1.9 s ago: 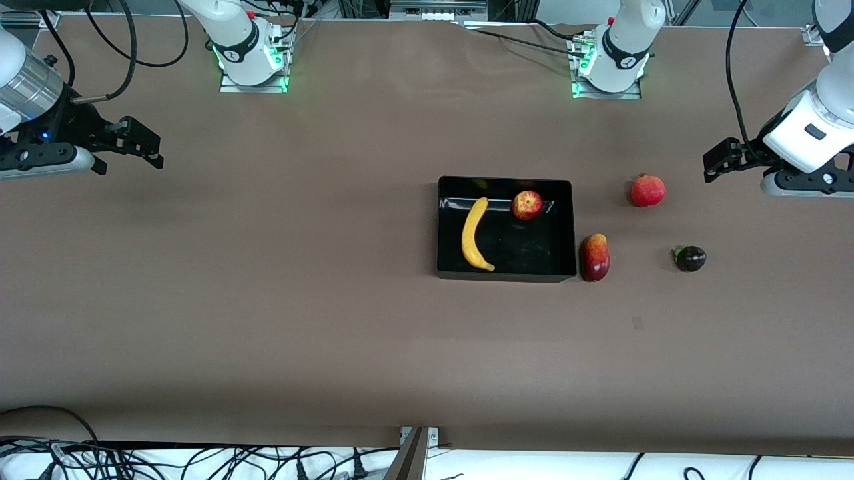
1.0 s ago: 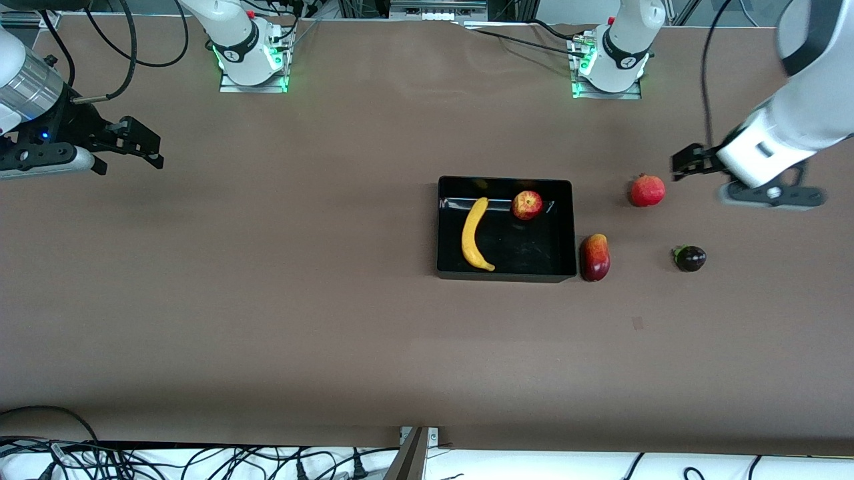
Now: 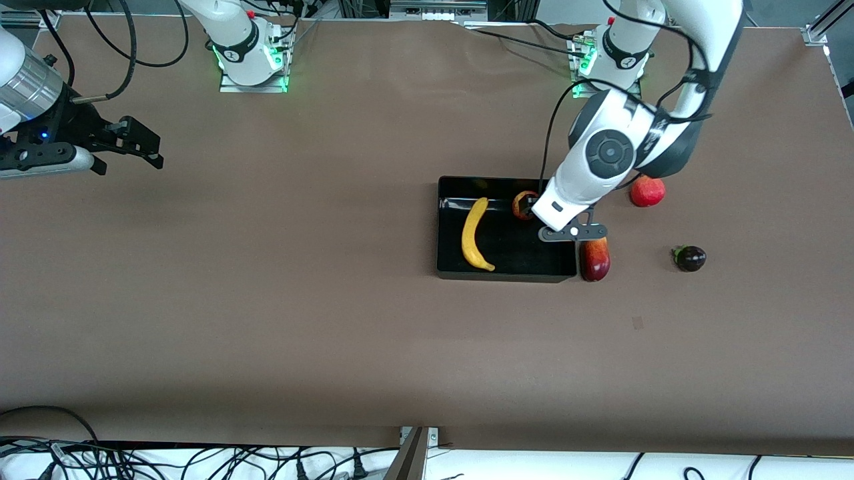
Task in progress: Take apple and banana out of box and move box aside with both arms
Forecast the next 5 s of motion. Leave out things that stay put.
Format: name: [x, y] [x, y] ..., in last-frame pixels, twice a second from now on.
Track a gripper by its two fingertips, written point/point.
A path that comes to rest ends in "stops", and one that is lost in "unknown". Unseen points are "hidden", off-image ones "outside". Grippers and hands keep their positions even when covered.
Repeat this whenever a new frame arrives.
red-yellow apple: [527, 204] [527, 204] [527, 206] hidden hidden [603, 201] stops
robot's left gripper: [528, 212]/[566, 210] [515, 209]/[549, 209] [515, 207]/[541, 207] [537, 207]/[563, 207] [611, 185]/[636, 194] [598, 192]/[619, 202] [592, 198]/[619, 210] [591, 191]/[631, 200] [488, 212]/[527, 211] [461, 229]/[495, 228] [464, 225]/[490, 225]
robot's right gripper: [109, 171]/[160, 165] [109, 171]/[160, 165] [109, 171]/[160, 165] [109, 171]/[160, 165] [109, 171]/[160, 165] [109, 171]/[160, 165] [109, 171]/[160, 165] [109, 171]/[160, 165] [109, 171]/[161, 165] [107, 178]/[159, 172] [118, 190]/[168, 185]

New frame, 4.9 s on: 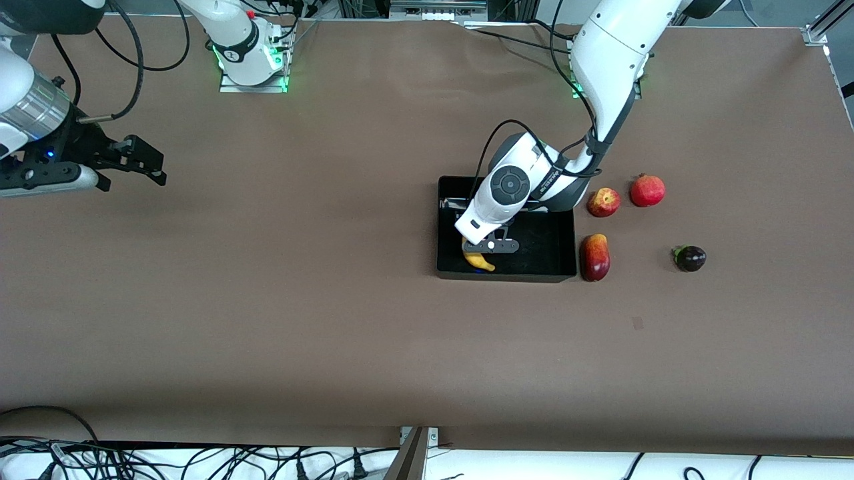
yellow banana: [474, 236] [498, 232] [524, 229] [582, 245] [639, 260] stops
black box: [507, 229] [507, 229] [507, 229] [507, 229] [507, 229] [507, 229] [507, 229] [499, 231] [465, 245] [370, 257] [277, 268]
robot's left gripper: [462, 225]/[492, 225] [475, 227]/[487, 227] [500, 220]/[514, 219] [585, 234]/[599, 236] [638, 248]/[651, 253] [629, 251]/[643, 256] [635, 241]/[672, 252] [669, 191]/[714, 200] [714, 166]/[767, 174] [727, 166]/[781, 170] [726, 166]/[780, 169]
robot's right gripper: [113, 187]/[164, 182] [142, 189]/[189, 182] [198, 187]/[244, 178] [286, 205]/[328, 200] [380, 207]/[418, 208] [413, 198]/[448, 201] [418, 198]/[450, 200] [431, 202]/[437, 203] [401, 217]/[402, 217] [311, 234]/[312, 234] [214, 239]/[215, 239]

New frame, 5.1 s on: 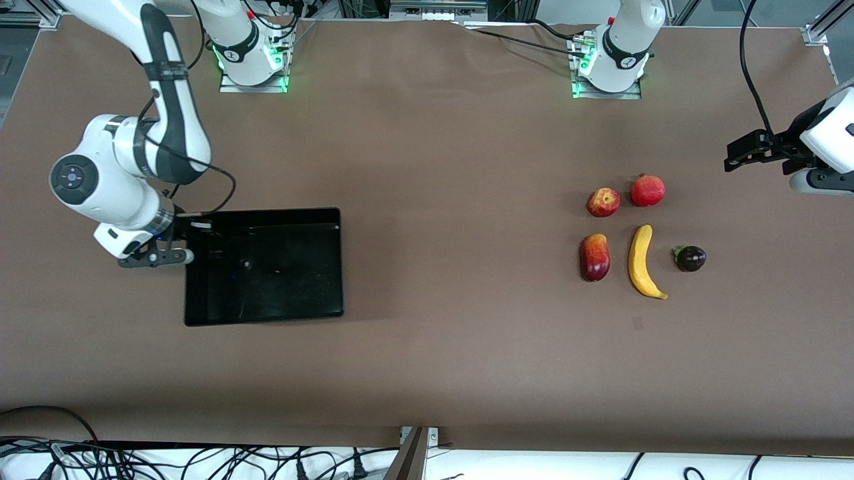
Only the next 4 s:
black box: [264, 267] [250, 260] [256, 253] stops
robot's right gripper: [202, 239]/[203, 239] [196, 234]/[197, 234] [198, 232]/[199, 232] [195, 236]/[200, 234] [178, 245]/[208, 238] [151, 214]/[195, 205] [116, 175]/[169, 165] [114, 171]/[165, 162] [108, 168]/[156, 160]

